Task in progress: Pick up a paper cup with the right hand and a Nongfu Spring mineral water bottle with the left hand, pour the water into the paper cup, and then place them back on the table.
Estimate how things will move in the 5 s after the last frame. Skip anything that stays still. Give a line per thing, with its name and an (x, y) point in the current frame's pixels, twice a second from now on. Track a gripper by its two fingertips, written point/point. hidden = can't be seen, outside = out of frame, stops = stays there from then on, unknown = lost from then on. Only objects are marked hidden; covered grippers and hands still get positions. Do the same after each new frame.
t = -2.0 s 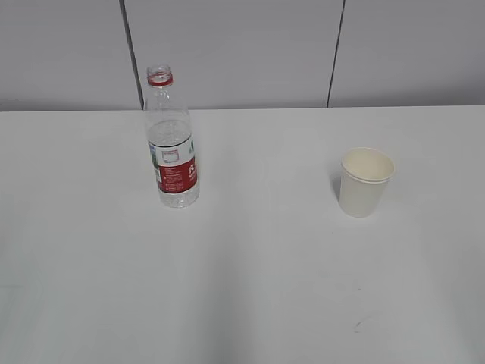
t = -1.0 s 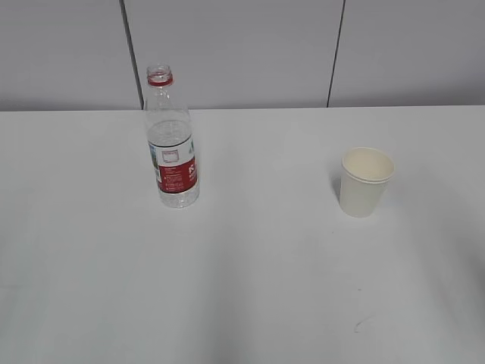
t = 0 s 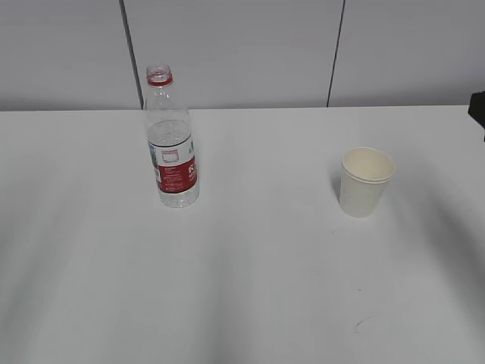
white paper cup: (365, 183) (365, 183) (365, 183) (365, 183) (365, 183) (365, 183) (365, 183) (366, 181) (365, 176) stops
robot's left gripper: outside outside outside/(10, 146) (58, 151)/(97, 162) (88, 192)/(122, 205) (89, 190)/(123, 203) (89, 190)/(123, 203) (89, 190)/(123, 203) (89, 190)/(123, 203) (89, 190)/(123, 203) (106, 183)/(141, 199)
robot's right gripper: (479, 100)/outside (456, 137)/outside (440, 154)/(482, 147) (408, 168)/(446, 159) (389, 191)/(423, 184) (385, 208)/(418, 201) (377, 208)/(418, 200) (357, 201)/(395, 194) (344, 188)/(380, 181) (342, 181)/(373, 174) (344, 180)/(371, 175)

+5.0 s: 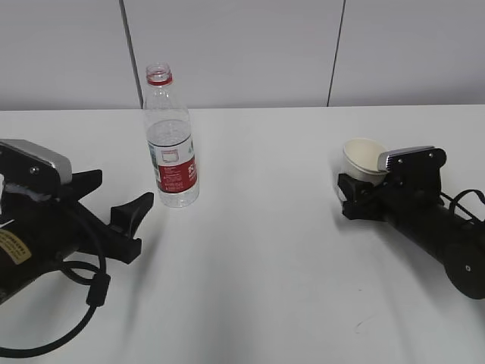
clear water bottle with red label: (171, 142) (171, 142) (171, 142) (169, 141) (164, 137) (160, 129) (158, 123) (164, 127) (173, 131) (175, 132) (176, 134)
white paper cup: (363, 173) (347, 179) (338, 184) (331, 189) (304, 203) (268, 207) (250, 192) (248, 190) (248, 191) (248, 195) (249, 198)
robot's left gripper: (109, 182)/(144, 198) (141, 168)/(176, 183) (160, 155)/(193, 167) (168, 152)/(195, 161) (170, 152)/(191, 160) (154, 127)/(177, 136) (154, 120)/(174, 136) (161, 116)/(176, 137) (166, 116)/(176, 138) stops
robot's right gripper: (344, 181)/(370, 175) (328, 188)/(352, 179) (319, 193)/(342, 183) (315, 195)/(337, 185) (289, 215)/(308, 201) (246, 220)/(264, 203) (232, 203)/(249, 187) (230, 202)/(247, 186) (230, 203)/(247, 187) (231, 207)/(247, 190) (232, 211)/(248, 194)

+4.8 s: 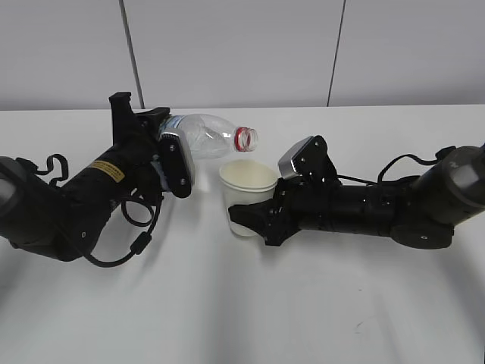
robot's left gripper: (168, 115)/(175, 138) (167, 115)/(172, 138) (166, 115)/(170, 137) (164, 115)/(167, 137) stops

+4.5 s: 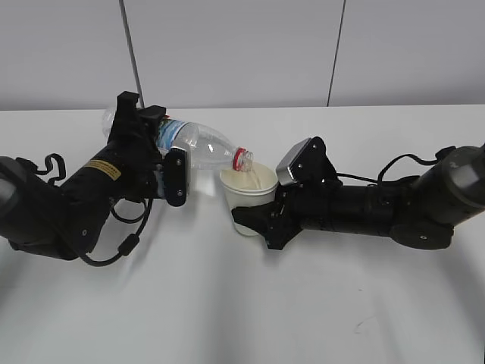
clear water bottle with red label: (174, 140) (173, 139) (173, 139) (173, 139) (169, 136) (168, 133) (150, 124) (133, 114) (124, 107) stops
white paper cup: (249, 198) (249, 198) (249, 198) (249, 198) (250, 198) (252, 194) (259, 182) (268, 169) (282, 151) (314, 144) (345, 140)
robot's left gripper: (163, 114)/(164, 136) (163, 113)/(164, 135) (163, 113)/(164, 135) (163, 113)/(164, 135) (157, 112)/(159, 134) (156, 112)/(161, 134) (137, 113)/(153, 133) (128, 118)/(152, 128) (129, 125)/(153, 128) stops
robot's right gripper: (235, 212)/(251, 192) (235, 212)/(251, 192) (235, 212)/(251, 192) (235, 212)/(251, 192) (236, 212)/(251, 192) (237, 207)/(253, 188) (243, 191)/(262, 176) (248, 179)/(268, 167) (260, 157)/(283, 150) (299, 150)/(323, 146) (326, 147)/(351, 142)

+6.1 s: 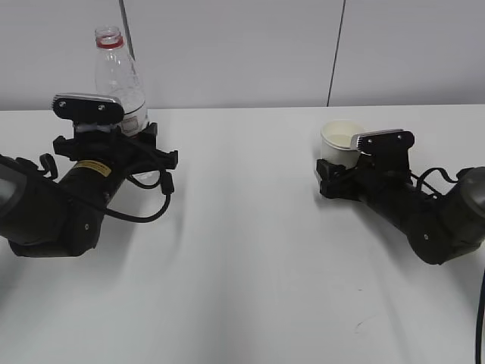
clear water bottle with red label: (124, 107) (127, 106) (130, 104) (140, 120) (141, 125) (140, 127) (136, 128) stops
robot's left gripper: (129, 125)/(153, 128) (129, 125)/(153, 128) (132, 126)/(156, 129) (143, 140)/(165, 142) (144, 141)/(166, 144) (140, 140)/(169, 144) (131, 131)/(164, 134) (122, 141)/(157, 145) (105, 153)/(143, 159) (100, 190)/(138, 196) (72, 247)/(108, 249)
robot's right gripper: (321, 165)/(352, 160) (329, 170)/(362, 164) (354, 172)/(390, 167) (361, 174)/(398, 169) (361, 173)/(399, 168) (361, 172)/(399, 168) (361, 172)/(399, 167) (361, 172)/(399, 167) (372, 182)/(411, 177) (395, 200)/(437, 194) (433, 210)/(483, 210)

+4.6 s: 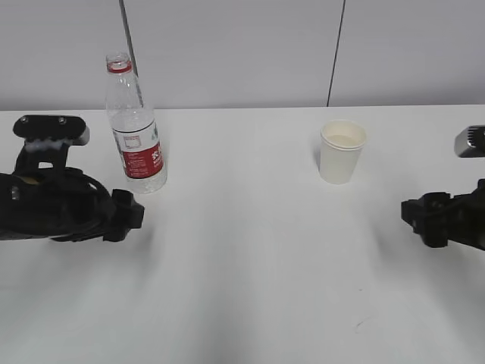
robot's left gripper: (97, 206)/(134, 210) (63, 250)/(100, 253) outside outside outside outside outside stops
robot's right gripper: (404, 207)/(448, 203) (438, 211)/outside outside outside outside outside outside (223, 73)/outside outside outside outside

